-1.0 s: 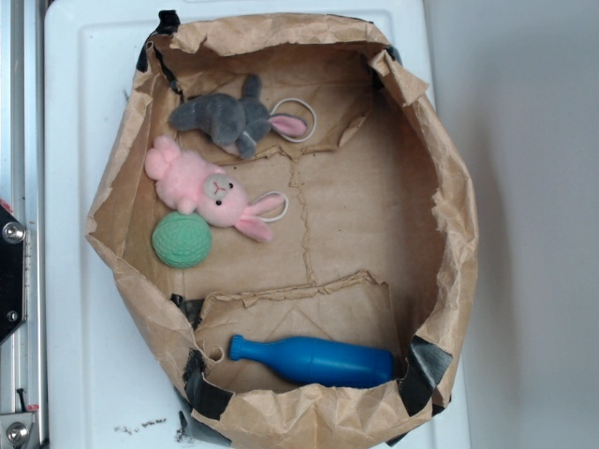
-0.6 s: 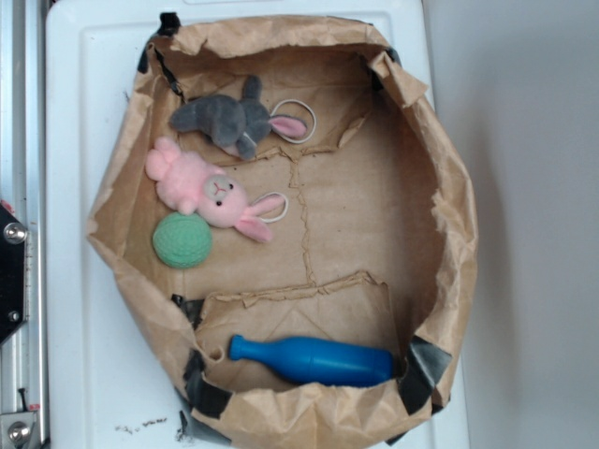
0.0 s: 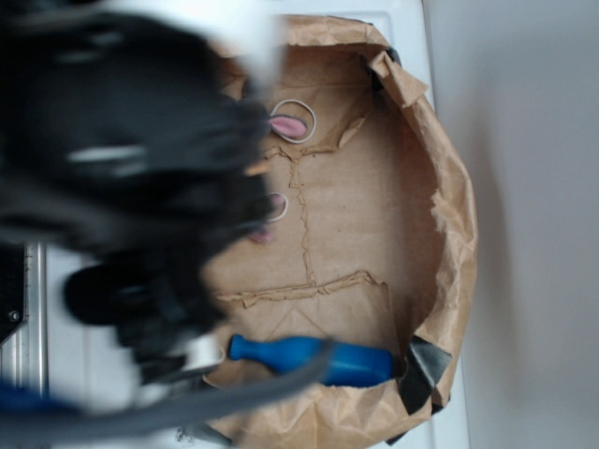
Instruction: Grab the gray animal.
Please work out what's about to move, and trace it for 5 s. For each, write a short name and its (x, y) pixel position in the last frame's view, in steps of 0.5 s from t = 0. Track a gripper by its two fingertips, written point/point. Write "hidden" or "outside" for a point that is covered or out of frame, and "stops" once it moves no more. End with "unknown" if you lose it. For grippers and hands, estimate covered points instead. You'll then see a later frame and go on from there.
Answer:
black robot gripper: (159, 122)/(150, 257) (398, 84)/(407, 218) (421, 84)/(431, 210) (331, 92)/(341, 203) (281, 94)/(290, 187) (289, 105)/(286, 191) (268, 108)/(264, 189) (274, 101)/(261, 180) (285, 89)/(255, 164) (270, 104)/(241, 175) (245, 103)/(225, 176)

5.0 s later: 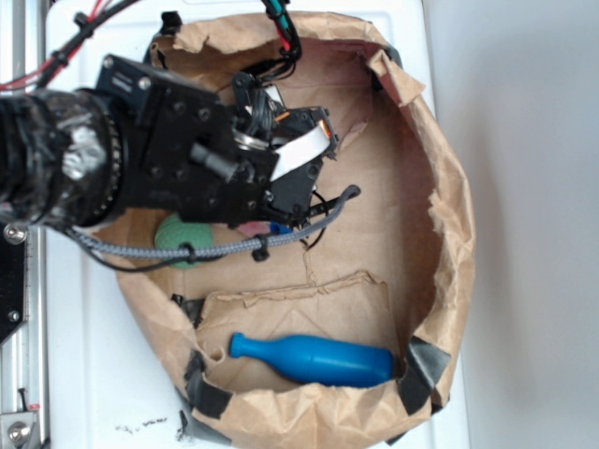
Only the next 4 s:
pink plush bunny: (208, 191) (207, 192) (201, 195) (195, 200) (197, 200) (200, 199) (200, 201) (199, 203) (208, 197)
green ball: (183, 240) (182, 241) (174, 245) (170, 248) (179, 250) (187, 251) (188, 254) (187, 260) (189, 252)
black robot gripper: (245, 103)/(225, 176) (234, 97)/(215, 169) (223, 105)/(204, 173) (218, 106)/(211, 168) (220, 109)/(210, 166) (222, 113)/(208, 163) (222, 119)/(211, 157) (220, 112)/(214, 151) (248, 105)/(248, 152)

